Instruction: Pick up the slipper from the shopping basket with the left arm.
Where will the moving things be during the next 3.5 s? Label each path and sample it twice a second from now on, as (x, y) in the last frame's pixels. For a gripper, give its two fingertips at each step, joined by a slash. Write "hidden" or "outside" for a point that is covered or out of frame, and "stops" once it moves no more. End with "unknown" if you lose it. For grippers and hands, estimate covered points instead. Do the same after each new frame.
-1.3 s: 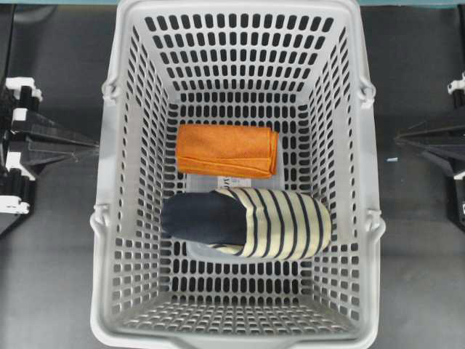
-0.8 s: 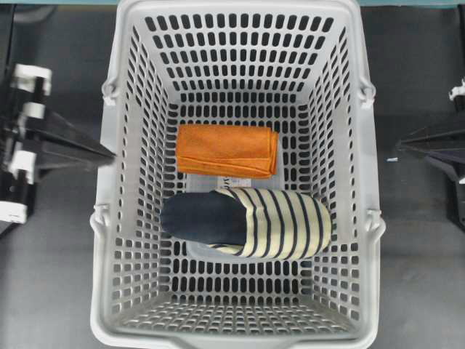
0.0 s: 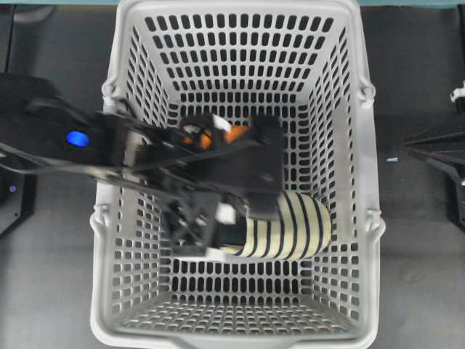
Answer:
striped slipper with navy insole: (246, 223) (246, 223) (246, 223) (243, 224) (247, 212) (259, 191) (256, 188) (256, 188)
robot's left gripper: (253, 199)/(252, 214) (280, 194)/(278, 252) (269, 204)/(266, 255) (273, 223)/(273, 231) (284, 196)/(283, 207) (288, 174)/(288, 184) stops

